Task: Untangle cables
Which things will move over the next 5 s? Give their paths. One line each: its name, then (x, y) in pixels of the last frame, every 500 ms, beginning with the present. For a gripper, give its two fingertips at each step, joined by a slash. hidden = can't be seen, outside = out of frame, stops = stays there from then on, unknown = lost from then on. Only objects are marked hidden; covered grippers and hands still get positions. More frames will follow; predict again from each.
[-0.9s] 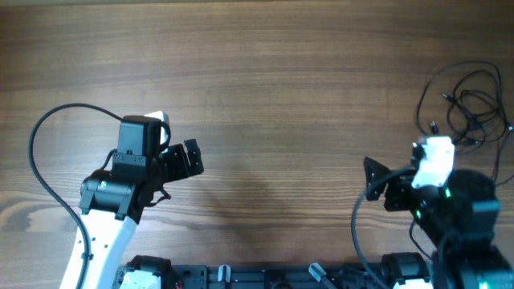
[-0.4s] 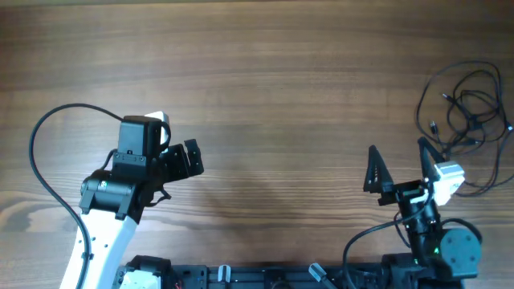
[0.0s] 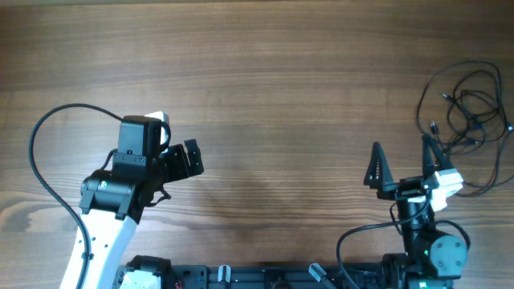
robot's left gripper: (157, 160)/(198, 152) (158, 160)/(198, 152) (157, 160)/(198, 152) (158, 160)/(198, 152) (158, 160)/(198, 152) (157, 162)/(198, 153) (155, 169)/(196, 161) (145, 162)/(188, 157) (156, 162)/(195, 163) (157, 148)/(198, 157) (150, 146)/(194, 156)
robot's right gripper: (377, 143)/(422, 135) (367, 146)/(412, 139) (362, 151)/(405, 144) stops

